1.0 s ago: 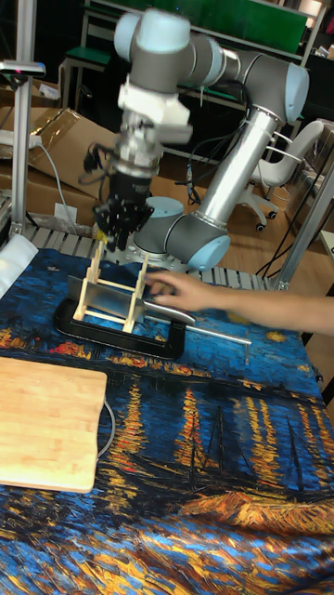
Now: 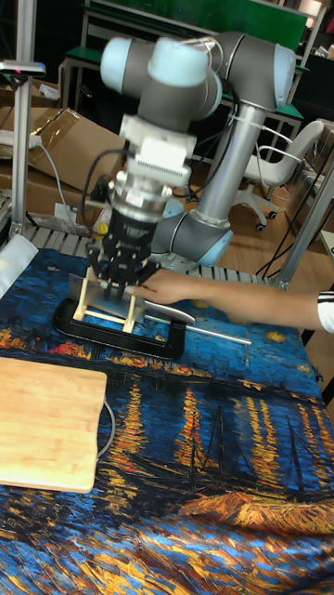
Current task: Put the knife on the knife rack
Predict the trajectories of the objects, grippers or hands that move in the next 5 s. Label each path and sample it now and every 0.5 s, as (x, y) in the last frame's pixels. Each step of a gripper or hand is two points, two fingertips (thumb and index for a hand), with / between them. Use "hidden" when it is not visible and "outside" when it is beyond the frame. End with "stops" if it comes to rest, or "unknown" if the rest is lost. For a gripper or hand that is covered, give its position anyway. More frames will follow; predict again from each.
black two-finger gripper: (106, 298)/(119, 301) (103, 308)/(115, 311) (101, 318)/(114, 321) (106, 334)/(120, 337) (110, 366)/(122, 368) (107, 381)/(120, 384) (106, 380)/(119, 383) (105, 380)/(118, 382) (108, 375)/(121, 377) (118, 364)/(130, 367) (125, 354)/(137, 357)
human hand: (127, 290)/(137, 280) (180, 316)/(177, 304) (228, 346)/(217, 335) (267, 383)/(260, 387) (277, 373)/(264, 387) (268, 376)/(259, 386) (269, 379)/(262, 386) (270, 381)/(264, 386) (271, 382)/(268, 387) (274, 379)/(274, 387) (275, 379)/(276, 388)

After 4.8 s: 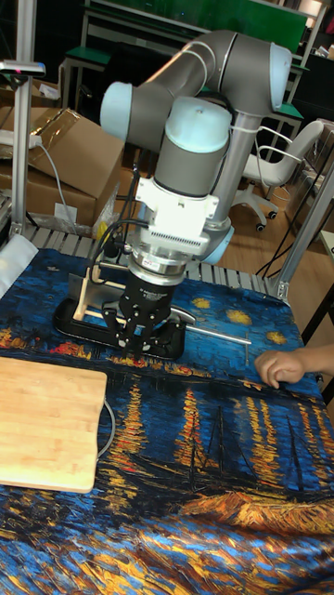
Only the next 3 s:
black two-finger gripper: (124, 358)/(136, 360) (127, 349)/(137, 351) (131, 340)/(138, 342) (135, 336)/(140, 337) (143, 346)/(148, 347) stops
human hand: (276, 377)/(277, 387) (275, 380)/(275, 389) (275, 383)/(272, 390) (274, 386)/(270, 391) stops

